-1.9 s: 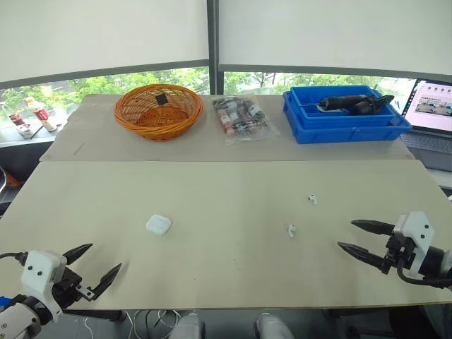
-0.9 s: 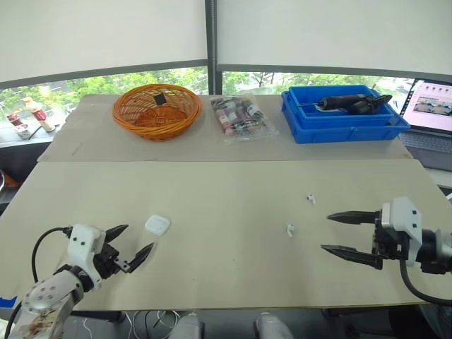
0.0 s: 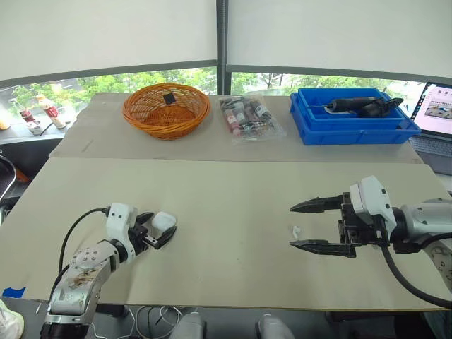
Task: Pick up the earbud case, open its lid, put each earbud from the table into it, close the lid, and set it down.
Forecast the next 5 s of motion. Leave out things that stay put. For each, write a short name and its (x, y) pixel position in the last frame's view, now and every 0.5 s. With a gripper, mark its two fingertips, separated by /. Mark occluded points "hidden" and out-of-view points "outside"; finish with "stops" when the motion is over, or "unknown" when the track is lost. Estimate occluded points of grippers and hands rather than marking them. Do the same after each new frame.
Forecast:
white earbud case: (164, 222) (179, 222) (212, 225) (235, 223) (240, 225) (246, 226) (251, 238) (251, 236) (242, 232) stops
left gripper: (154, 213)/(177, 226) (174, 213)/(191, 227) (211, 212)/(222, 235) (232, 210)/(238, 241) (225, 218)/(231, 249) (218, 225)/(225, 258) (238, 216)/(245, 249) (242, 226)/(248, 245) (235, 229)/(240, 240) stops
right gripper: (290, 210)/(290, 243) (285, 213)/(282, 244) (263, 217)/(255, 237) (242, 222)/(233, 235) (246, 222)/(238, 237) (250, 222)/(244, 238) (253, 231)/(250, 248) (254, 228)/(252, 246) (265, 217)/(264, 245) (258, 207)/(258, 242) (247, 201)/(244, 234)

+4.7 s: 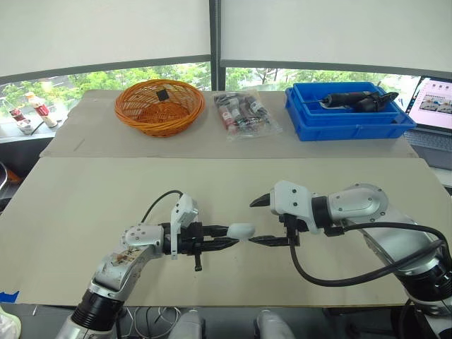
white earbud case: (241, 232) (240, 234) (227, 215) (210, 199) (205, 203) (205, 204) (205, 205) (207, 205) (206, 214) (206, 222) (207, 224)
white earbud: hidden hidden hidden (291, 230) (291, 230) (291, 230) hidden hidden hidden (331, 268) (330, 270)
left gripper: (234, 230)/(239, 240) (234, 232)/(238, 244) (222, 218)/(227, 226) (206, 205)/(213, 210) (200, 208)/(207, 215) (199, 209)/(206, 215) (200, 210)/(207, 216) (202, 210)/(209, 217) (201, 219)/(208, 225) (201, 227)/(208, 234) (202, 229)/(210, 236)
right gripper: (249, 206)/(248, 239) (246, 198)/(242, 231) (296, 199)/(283, 227) (357, 216)/(334, 237) (395, 245)/(367, 263) (330, 225)/(301, 237) (303, 222)/(281, 224) (296, 225)/(287, 225) (309, 240)/(307, 246) (321, 264)/(324, 273) (320, 258)/(327, 277)

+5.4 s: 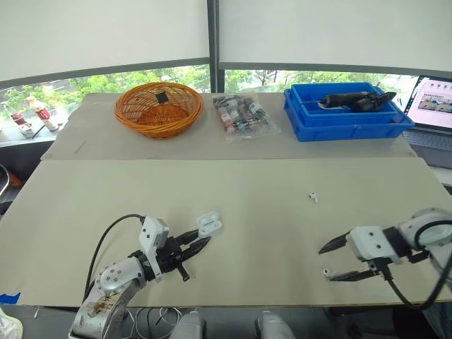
white earbud case: (209, 225) (214, 229) (216, 231) (217, 230) (222, 208) (228, 184) (232, 176) (234, 179) stops
white earbud: (329, 273) hidden hidden hidden hidden (242, 180) (241, 176) (235, 180) (232, 182) stops
left gripper: (203, 230)/(211, 237) (208, 234)/(216, 241) (211, 236)/(218, 243) (212, 235)/(219, 242) (218, 213)/(225, 220) (223, 190)/(232, 196) (228, 183)/(237, 188) (229, 185)/(238, 191) stops
right gripper: (319, 253)/(329, 280) (325, 252)/(334, 280) (324, 258)/(332, 283) (324, 265)/(327, 275) (283, 219)/(282, 224) (243, 172)/(239, 174) (243, 169)/(239, 171) (237, 172)/(232, 173) (237, 173)/(229, 176) (247, 173)/(232, 180) (257, 174)/(234, 185)

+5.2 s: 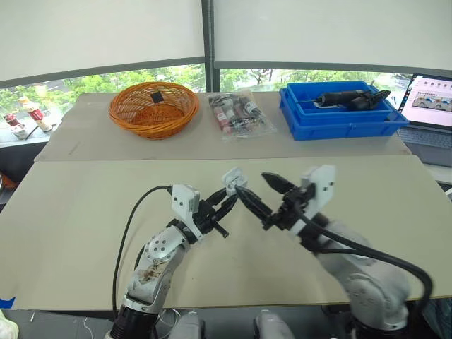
white earbud case: (234, 182) (231, 184) (227, 187) (227, 189) (227, 191) (227, 194) (225, 198) (224, 203) stops
white earbud: (232, 185) (229, 188) (225, 190) (225, 193) (225, 194) (225, 197) (223, 202) (221, 206) stops
white earbud: hidden hidden (313, 198) (313, 198) hidden (312, 215) (326, 239) (339, 264) (342, 270) (342, 271) hidden
left gripper: (230, 188)/(237, 195) (226, 190)/(234, 196) (223, 193)/(231, 198) (223, 194)/(232, 200) (223, 196)/(232, 201) (222, 199)/(230, 204) (220, 204)/(229, 209) (219, 208)/(228, 214) stops
right gripper: (261, 174)/(235, 186) (301, 190)/(274, 203) (341, 207)/(313, 219) (333, 189)/(306, 198) (316, 192)/(306, 195) (311, 213)/(306, 217) (321, 236)/(321, 243) (331, 260)/(335, 269) (335, 262)/(342, 276) (338, 259)/(347, 277) (338, 260)/(347, 277)

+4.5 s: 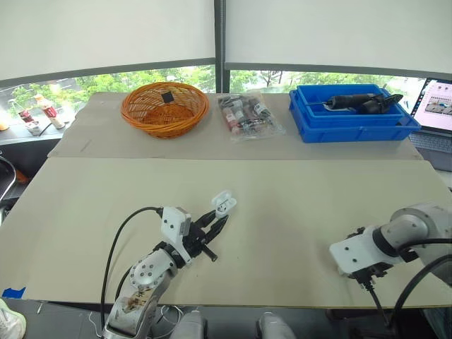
white earbud case: (224, 204) (224, 205) (224, 205) (225, 206) (234, 194) (237, 191) (237, 192) (237, 194) (265, 224) (271, 231) (271, 230)
white earbud: (222, 208) (222, 208) (222, 209) (222, 209) (231, 198) (234, 195) (235, 196) (235, 196) (261, 226) (266, 233) (267, 231)
white earbud: (342, 271) hidden hidden hidden (242, 184) (242, 181) (243, 186) (244, 192) (272, 226) (278, 233) (278, 231)
left gripper: (220, 210)/(228, 215) (220, 210)/(228, 216) (220, 211)/(228, 217) (220, 210)/(228, 216) (227, 200)/(236, 206) (232, 198)/(240, 203) (232, 198)/(240, 204) (232, 198)/(241, 206) (257, 227)/(264, 237) (263, 232)/(269, 244) (263, 230)/(269, 242)
right gripper: (338, 259)/(347, 277) (338, 260)/(347, 277) (338, 264)/(343, 272) (315, 254)/(319, 262) (242, 178)/(237, 188) (242, 174)/(237, 182) (256, 174)/(246, 191) (269, 174)/(256, 201) (292, 188)/(285, 203) (273, 212)/(273, 215) (278, 205)/(278, 208)

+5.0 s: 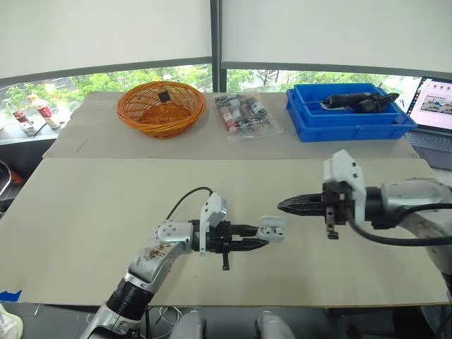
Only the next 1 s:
white earbud case: (271, 230) (271, 236) (266, 218)
left gripper: (263, 230)/(269, 242) (263, 233)/(269, 245) (258, 220)/(265, 225)
right gripper: (278, 205)/(278, 208) (272, 225)/(272, 228) (279, 211)/(279, 214)

